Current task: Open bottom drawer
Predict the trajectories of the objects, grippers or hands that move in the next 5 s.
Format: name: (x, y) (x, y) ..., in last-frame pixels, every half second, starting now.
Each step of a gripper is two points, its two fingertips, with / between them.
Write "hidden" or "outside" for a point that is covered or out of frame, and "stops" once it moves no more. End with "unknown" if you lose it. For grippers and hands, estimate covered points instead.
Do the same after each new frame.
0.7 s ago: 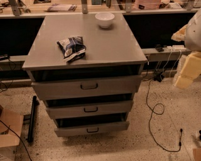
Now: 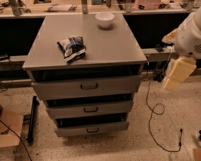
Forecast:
white gripper with yellow fingers: (163, 41)/(165, 91) (156, 48)/(157, 94) (150, 55)/(150, 97) (142, 69)/(142, 110) (134, 82)/(133, 122) (132, 86)/(130, 125) (125, 97)/(122, 133) (126, 109)/(122, 141) (125, 114)/(121, 144) (122, 116)/(117, 144) (118, 117)/(114, 142)

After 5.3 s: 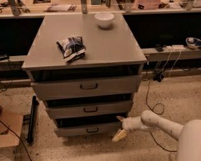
gray drawer with black handle: (91, 125) (91, 125) (91, 125) (91, 125) (91, 125) (92, 127) (92, 130) (92, 132) (92, 132) (92, 133) (93, 135)
white gripper with yellow fingers: (117, 117)/(113, 141) (116, 117)/(112, 140) (113, 116)/(109, 137) (111, 117)/(108, 135) (110, 118)/(106, 133) (110, 120)/(107, 136) (110, 122)/(108, 140) (111, 124)/(108, 143) (112, 125)/(109, 145) (112, 131)/(108, 151) (109, 138)/(107, 154)

